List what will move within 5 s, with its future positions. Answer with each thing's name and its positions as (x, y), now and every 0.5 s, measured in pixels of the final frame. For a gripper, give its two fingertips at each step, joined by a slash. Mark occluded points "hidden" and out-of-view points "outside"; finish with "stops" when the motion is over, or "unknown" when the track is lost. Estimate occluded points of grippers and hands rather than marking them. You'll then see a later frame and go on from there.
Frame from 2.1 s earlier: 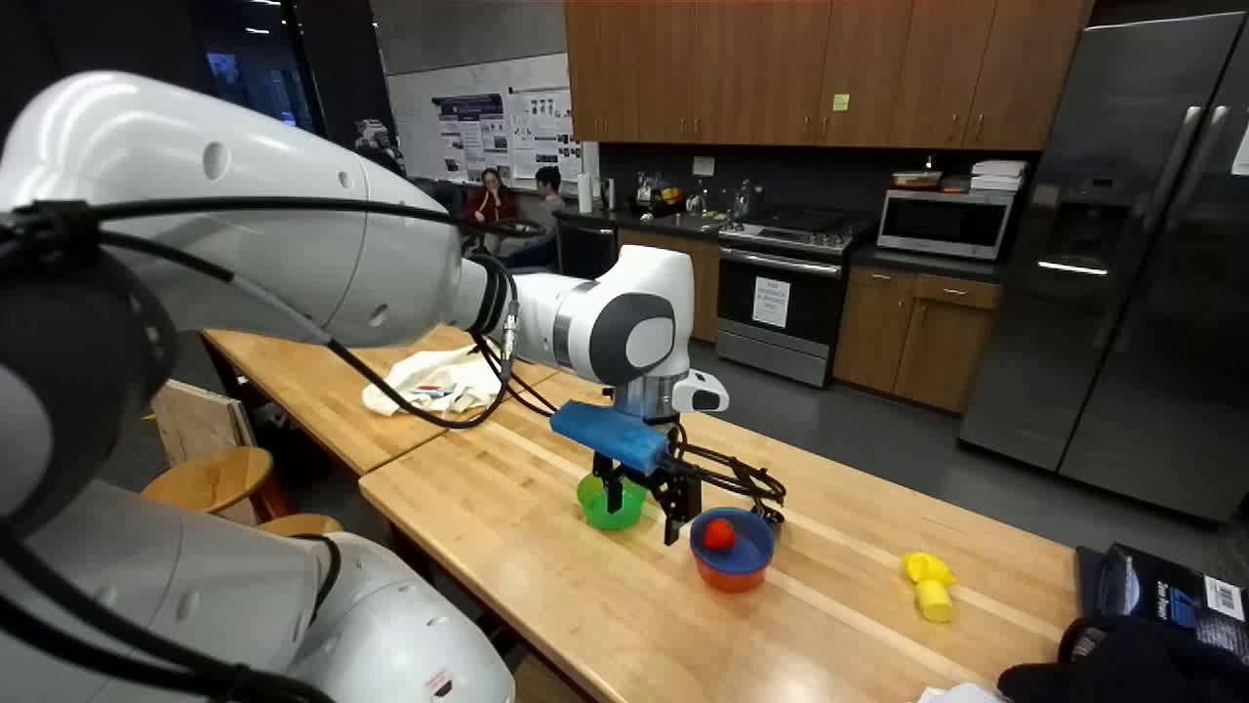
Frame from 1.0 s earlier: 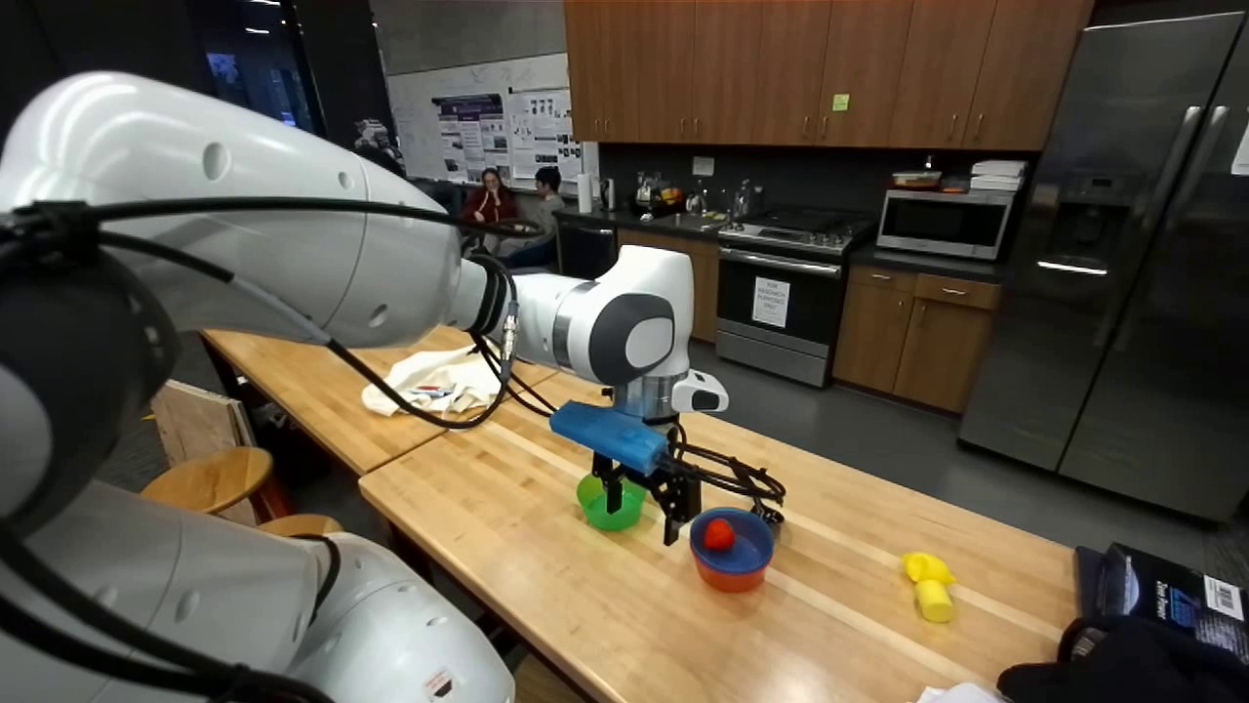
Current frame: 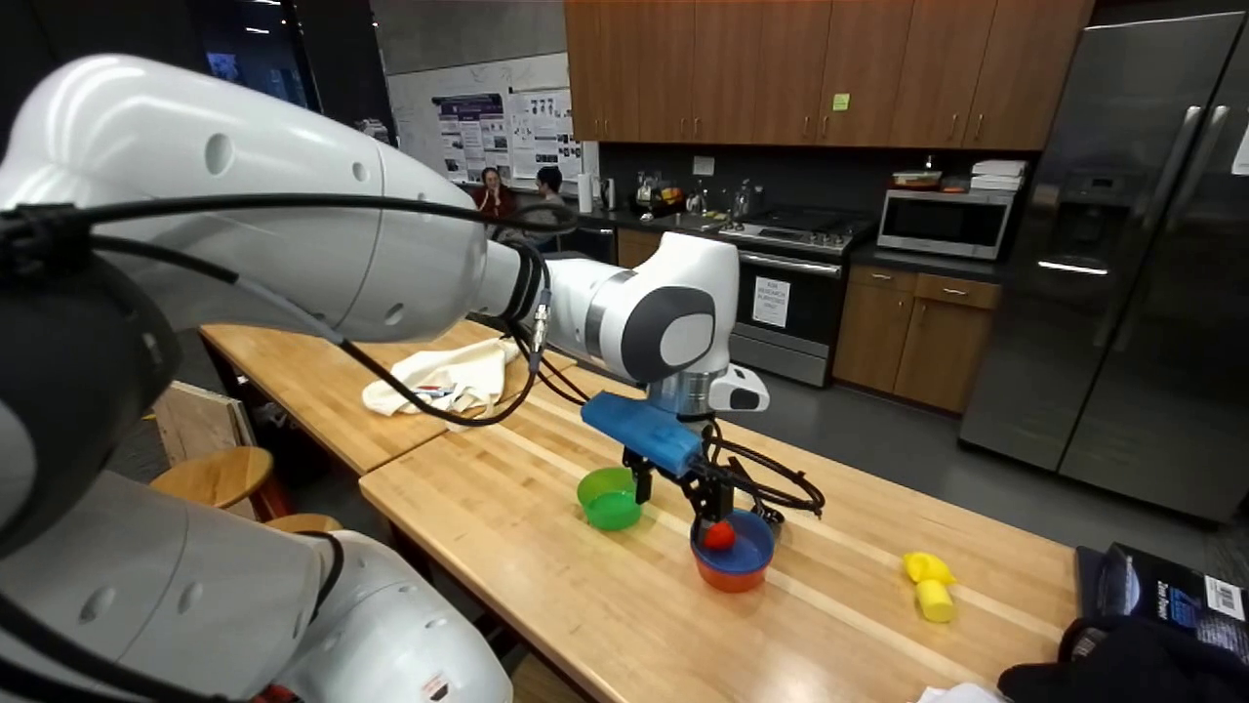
gripper: (700, 539)/(647, 505) (766, 509)/(713, 473) (780, 491)/(728, 459) (790, 496)/(738, 463) (798, 494)/(745, 464) (772, 479)/(721, 455) (763, 481)/(730, 465) (774, 480)/(723, 456) (774, 490)/(722, 465) (779, 529)/(728, 501) (767, 523)/(717, 497)

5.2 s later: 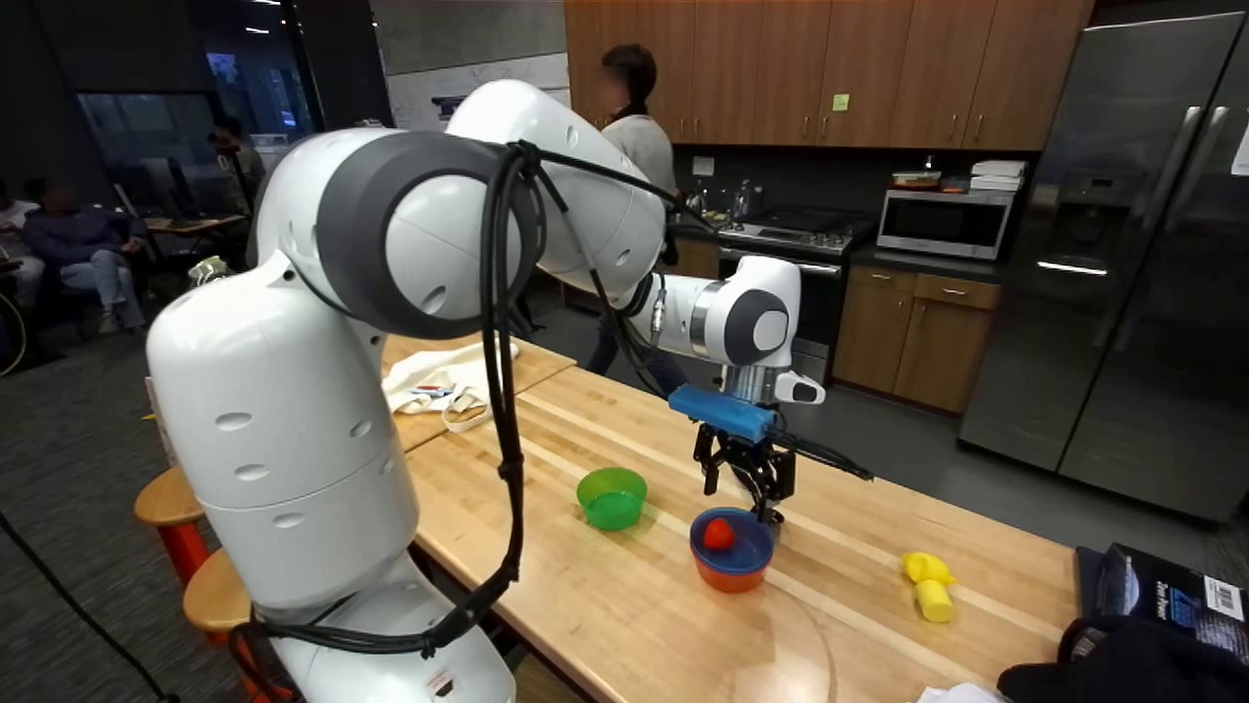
red toy tomato: (718, 535) (718, 535) (718, 535) (718, 535) (718, 535) (729, 537) (744, 551) stops
gripper: (762, 522)/(713, 497) (765, 540)/(715, 513) (774, 547)/(725, 518) (778, 548)/(729, 519) (760, 536)/(712, 511) (757, 555)/(711, 529) (756, 564)/(712, 537) (756, 564)/(712, 538) (757, 574)/(712, 546) (758, 572)/(713, 545) (770, 566)/(725, 539)

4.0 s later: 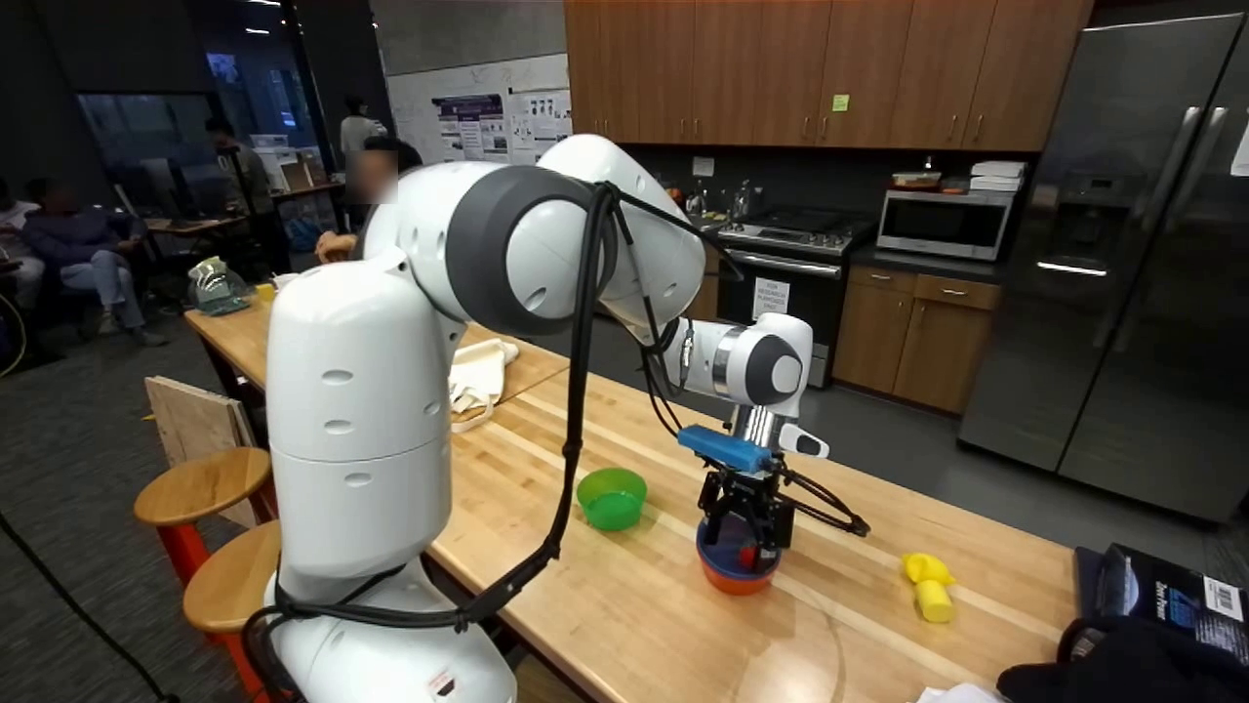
gripper: (757, 574)/(712, 546) (758, 572)/(713, 545) (770, 566)/(725, 539) (771, 574)/(726, 546) (771, 581)/(726, 553) (763, 566)/(718, 541) (761, 559)/(714, 538) (793, 546)/(739, 538) (770, 545)/(720, 525) (755, 548)/(705, 520) (757, 548)/(707, 521)

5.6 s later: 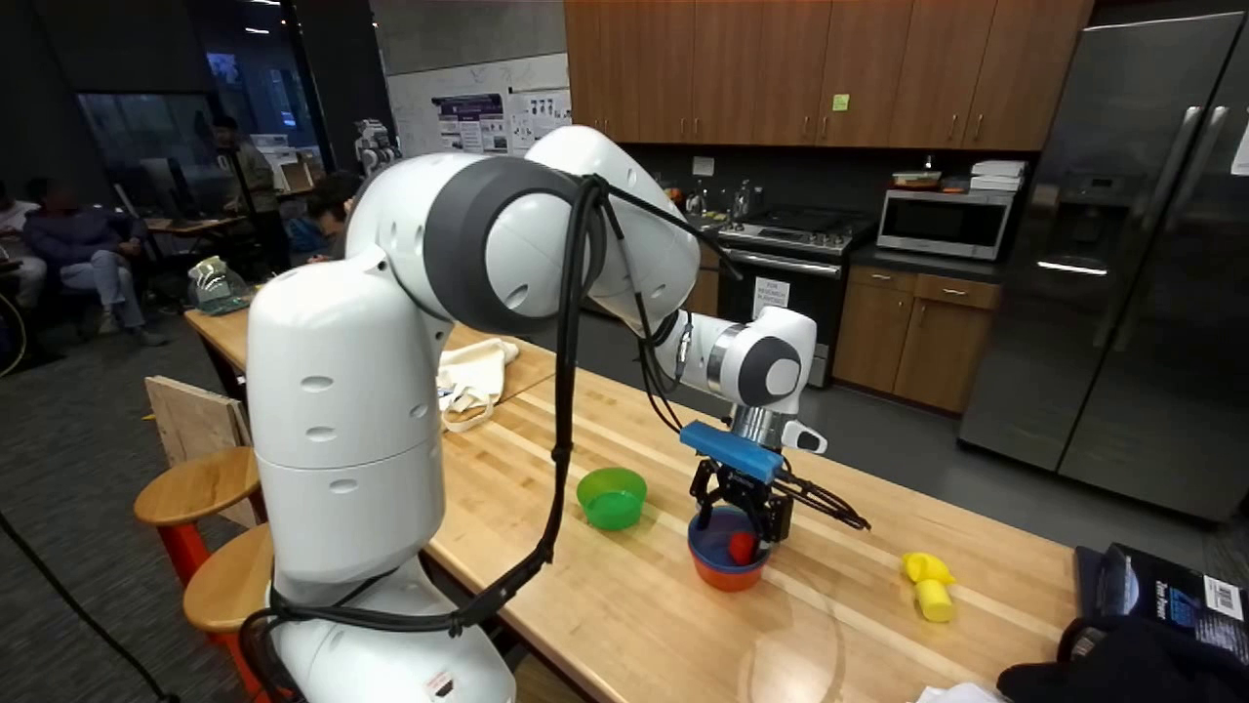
red toy tomato: (742, 549) (746, 553) (750, 557) (753, 558) stops
blue bowl: (730, 539) (733, 543) (736, 547) (739, 550) (742, 551) stops
orange bowl: (730, 560) (732, 564) (735, 567) (738, 570) (742, 572) (745, 574) stops
gripper: (753, 562)/(704, 533) (756, 569)/(707, 539) (756, 571)/(710, 536) (779, 567)/(729, 539) (780, 562)/(731, 535) (780, 565)/(731, 538) (782, 569)/(734, 541) (784, 569)/(735, 541) (784, 569)/(735, 541) (784, 569)/(735, 541) (772, 573)/(745, 557)

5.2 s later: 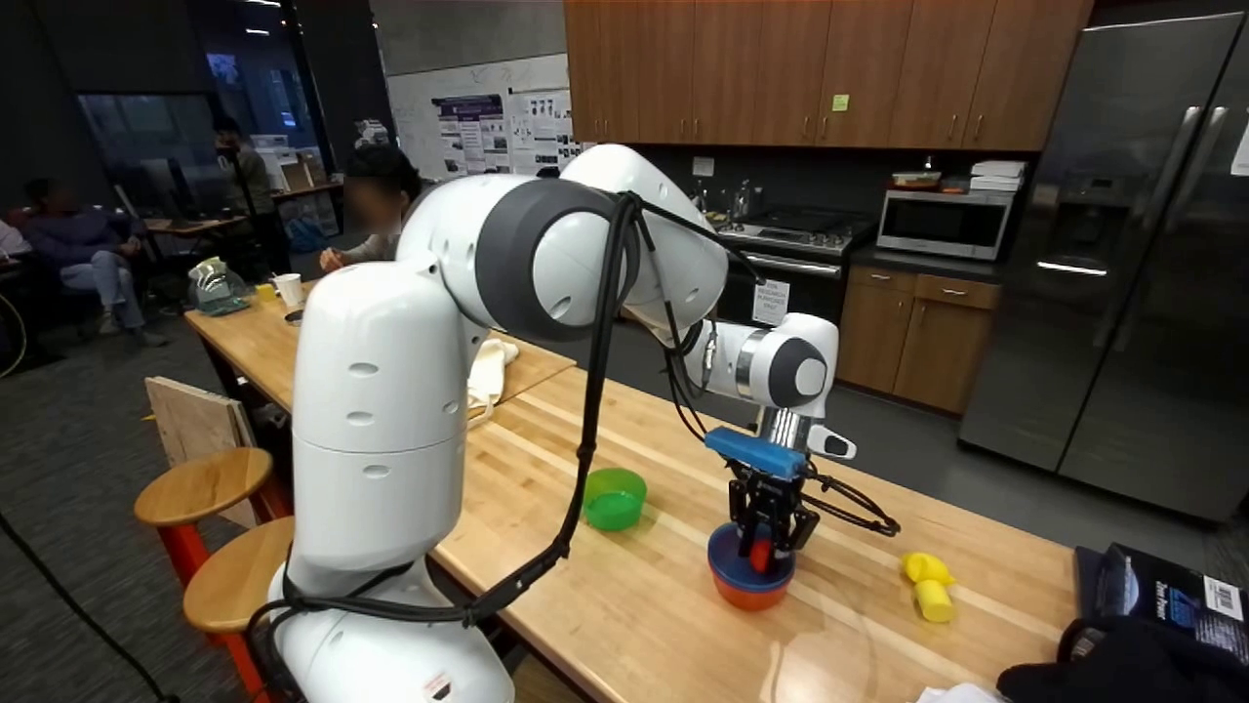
red toy tomato: (761, 555) (762, 553) (764, 538) (765, 502) (743, 482) (708, 473) (697, 469) (684, 459) (658, 474) (640, 498) (676, 504)
gripper: (771, 573)/(747, 558) (771, 572)/(747, 558) (775, 555)/(751, 542) (777, 519)/(752, 506) (752, 492)/(728, 482) (714, 488)/(690, 479) (703, 492)/(679, 484) (699, 464)/(674, 457) (669, 490)/(643, 486) (643, 512)/(617, 510) (686, 534)/(659, 529)

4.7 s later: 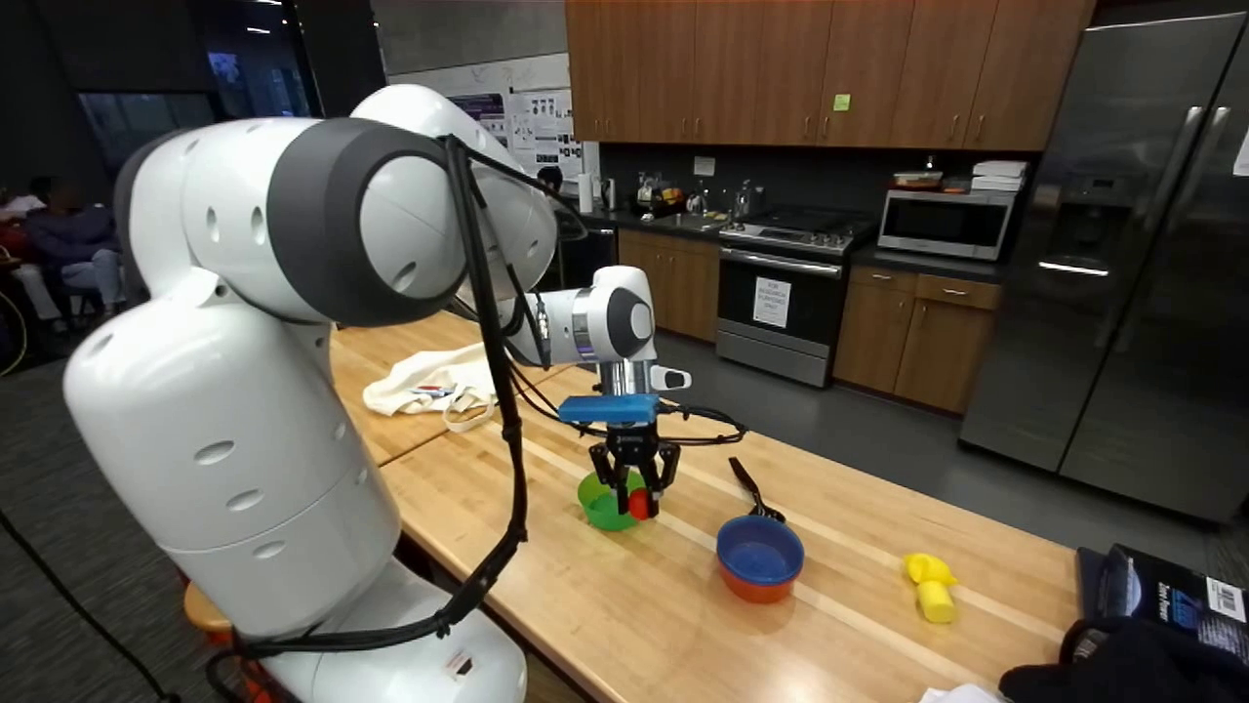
red toy tomato: (642, 504) (706, 504) (726, 451) (691, 452) (662, 473) (660, 479) (633, 482) (590, 480) (633, 468) (676, 453) (705, 398)
gripper: (654, 517)/(628, 515) (717, 523)/(691, 516) (735, 464)/(712, 459) (699, 465)/(677, 462) (673, 484)/(650, 483) (674, 488)/(650, 490) (646, 491)/(623, 497) (598, 485)/(575, 494) (599, 488)/(576, 496) (695, 461)/(669, 464) (719, 404)/(695, 408)

